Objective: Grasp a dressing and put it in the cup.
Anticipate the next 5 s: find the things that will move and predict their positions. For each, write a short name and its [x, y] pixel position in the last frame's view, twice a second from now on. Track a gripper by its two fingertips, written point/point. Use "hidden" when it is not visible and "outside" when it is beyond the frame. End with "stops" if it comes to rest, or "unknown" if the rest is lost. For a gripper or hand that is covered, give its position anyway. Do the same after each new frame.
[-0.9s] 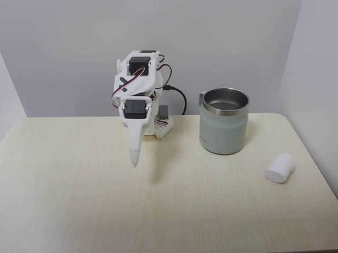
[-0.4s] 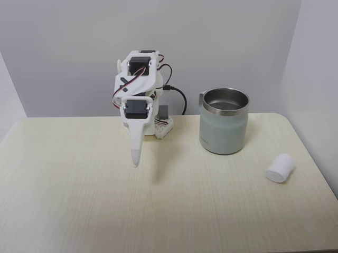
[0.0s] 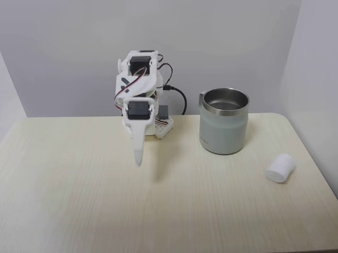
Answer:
white gauze roll: [280, 168] [280, 168] [280, 168] [280, 168] [280, 168] [280, 168] [274, 167] [282, 137] [271, 89] [239, 75] [225, 80]
white robot gripper: [139, 166]/[139, 161] [158, 121]/[156, 116] [202, 124]/[217, 125] [253, 139]/[288, 147] [262, 157]/[297, 165] [264, 167]/[295, 175] [265, 167]/[284, 171] [274, 138]/[291, 140] [263, 92]/[281, 90] [231, 78]/[248, 75] [217, 84]/[234, 81]

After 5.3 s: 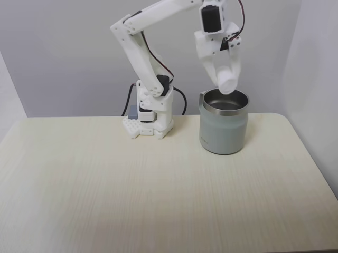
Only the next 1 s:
white robot gripper: [217, 85]/[236, 82] [219, 84]/[240, 80] [220, 83]/[243, 78]

